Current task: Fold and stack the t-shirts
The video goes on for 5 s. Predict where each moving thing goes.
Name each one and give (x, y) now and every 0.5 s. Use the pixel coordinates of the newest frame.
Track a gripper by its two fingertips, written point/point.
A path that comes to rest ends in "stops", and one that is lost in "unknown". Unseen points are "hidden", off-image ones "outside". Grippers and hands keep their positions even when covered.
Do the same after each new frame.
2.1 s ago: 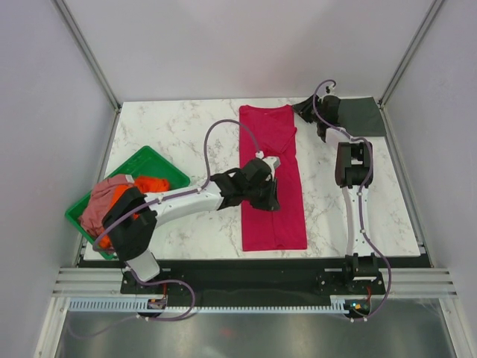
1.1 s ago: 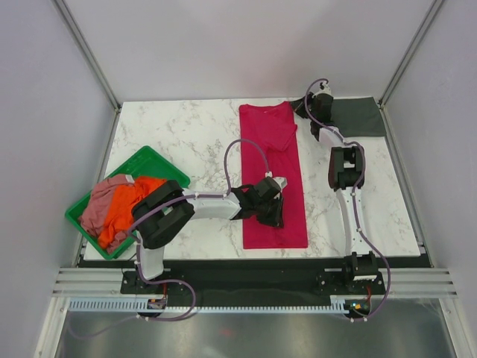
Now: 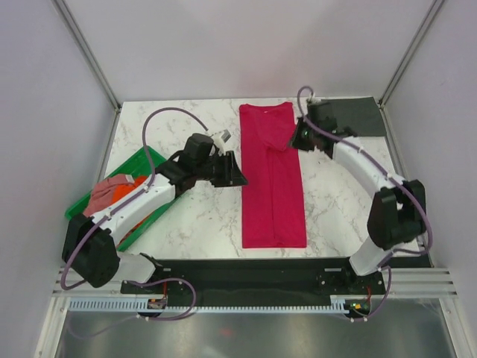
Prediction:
robot's left gripper: (241, 184)/(248, 183) (226, 217)/(232, 217) (222, 224)/(229, 224) (223, 227)/(230, 227) (225, 229)/(232, 229) (228, 235)/(235, 235) (232, 242)/(243, 243) (237, 244)/(247, 244) (239, 245)/(248, 245) (243, 247)/(243, 247) (241, 247)/(241, 247)
robot's right gripper: (289, 144)/(289, 144) (275, 216)/(275, 216) (280, 237)/(280, 237) (278, 236)/(278, 236) (277, 243)/(277, 243) (274, 237)/(275, 237) (295, 235)/(302, 236) (304, 237)/(311, 239) (304, 243)/(306, 244) stops

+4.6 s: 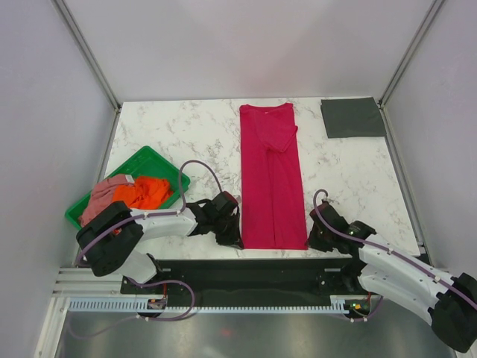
crimson t-shirt: (272, 178) (271, 179) (271, 179) (271, 179) (271, 179) (271, 179) (271, 180) (271, 180) (271, 181) (271, 173) (270, 160)
robot's left gripper: (243, 247)/(243, 247) (240, 246)/(240, 246) (241, 244)/(241, 244) (241, 244)/(241, 244) (236, 246)/(247, 245) (237, 248)/(248, 247) (243, 247)/(244, 246) (242, 246)/(242, 246) (244, 250)/(244, 250) (248, 223)/(248, 223) (251, 178)/(251, 178)
robot's right gripper: (306, 245)/(306, 245) (302, 248)/(306, 250) (303, 250)/(303, 250) (303, 249)/(303, 249) (303, 250)/(303, 250) (302, 250)/(302, 250) (304, 252)/(304, 252) (304, 250)/(304, 250) (306, 245)/(306, 245) (301, 225)/(301, 225) (289, 171)/(289, 171)

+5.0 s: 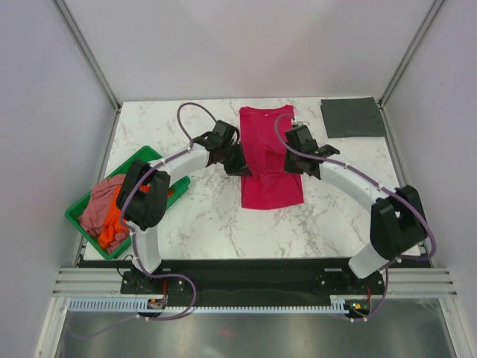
crimson t-shirt: (270, 159) (270, 155) (270, 152) (270, 150) (270, 150) (270, 155) (275, 172) (276, 175) (276, 174) stops
robot's left gripper: (251, 175)/(251, 175) (248, 148)/(248, 148) (243, 147)/(245, 146) (237, 158)/(246, 154) (237, 186)/(247, 183) (241, 193)/(241, 193) (238, 215)/(242, 214) (252, 184)/(258, 183) (247, 175)/(253, 173) (247, 171)/(255, 169) (242, 170)/(252, 167)
robot's right gripper: (288, 168)/(288, 168) (294, 145)/(294, 145) (293, 139)/(294, 139) (296, 153)/(304, 153) (296, 182)/(303, 183) (302, 195)/(302, 195) (308, 218)/(308, 218) (300, 181)/(300, 181) (293, 176)/(293, 176) (297, 172)/(298, 172) (295, 166)/(300, 166)

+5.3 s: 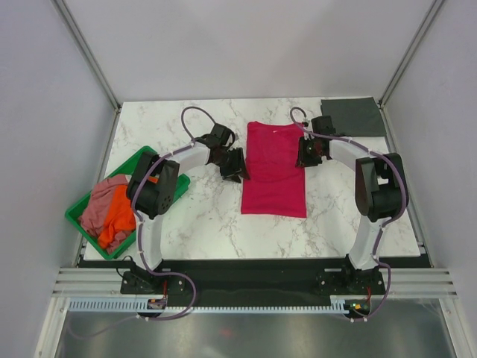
crimson t-shirt: (275, 171) (278, 170) (279, 170) (279, 170) (279, 170) (279, 170) (279, 170) (279, 170) (279, 170) (279, 172) (277, 181)
robot's left gripper: (241, 182)/(249, 179) (242, 180)/(249, 178) (239, 178)/(246, 176) (255, 167)/(260, 166) (251, 172)/(256, 171) (242, 170)/(251, 167) (238, 214)/(249, 210) (244, 211)/(253, 206) (248, 211)/(254, 207) (249, 212)/(249, 212) (250, 224)/(250, 224)
robot's right gripper: (297, 166)/(300, 166) (308, 166)/(308, 166) (306, 164)/(310, 165) (283, 162)/(283, 162) (282, 169)/(282, 169) (287, 157)/(297, 159) (303, 203)/(312, 209) (307, 212)/(314, 218) (308, 211)/(314, 217) (312, 214)/(312, 214) (317, 216)/(317, 216)

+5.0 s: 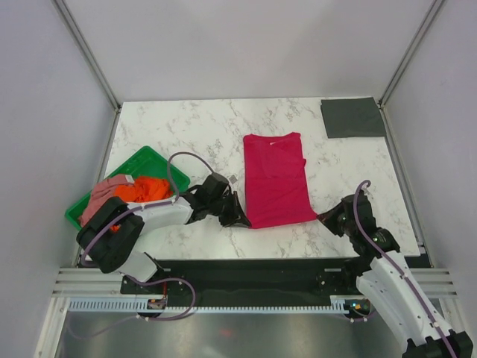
crimson t-shirt: (277, 182) (276, 182) (276, 168) (274, 158) (271, 153) (271, 153) (270, 155) (269, 161) stops
robot's left gripper: (250, 225)/(250, 225) (254, 217)/(254, 217) (253, 165)/(253, 165) (252, 138)/(252, 138) (246, 134)/(247, 133) (233, 134)/(238, 130) (240, 163)/(247, 160) (240, 174)/(244, 172) (235, 137)/(243, 136) (236, 143)/(243, 143) (237, 137)/(239, 136)
robot's right gripper: (317, 217)/(317, 217) (319, 213)/(319, 213) (312, 161)/(312, 161) (301, 133)/(301, 133) (298, 126)/(298, 127) (291, 135)/(299, 137) (292, 162)/(301, 163) (295, 175)/(300, 176) (294, 171)/(300, 172) (294, 174)/(299, 175) (295, 178)/(299, 179)

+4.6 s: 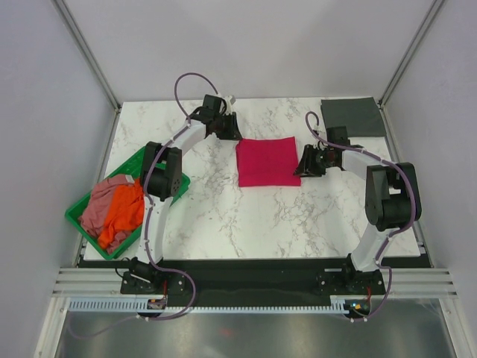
crimson t-shirt: (268, 163) (268, 163) (268, 163) (268, 163) (268, 162) (266, 159) (263, 156) (261, 153) stops
robot's left gripper: (238, 139)/(241, 139) (235, 136)/(241, 136) (237, 137)/(244, 137) (244, 140)/(244, 140) (244, 139)/(244, 139) (238, 139)/(238, 139) (235, 134)/(235, 134) (234, 134)/(234, 134) (226, 131)/(233, 128) (229, 135)/(237, 132) (234, 149)/(234, 149)
robot's right gripper: (294, 174)/(299, 175) (295, 178)/(299, 179) (295, 178)/(299, 179) (294, 170)/(300, 172) (288, 143)/(294, 144) (290, 140)/(290, 140) (285, 134)/(291, 136) (284, 131)/(284, 131) (279, 126)/(287, 129) (277, 128)/(285, 130) (273, 129)/(281, 131)

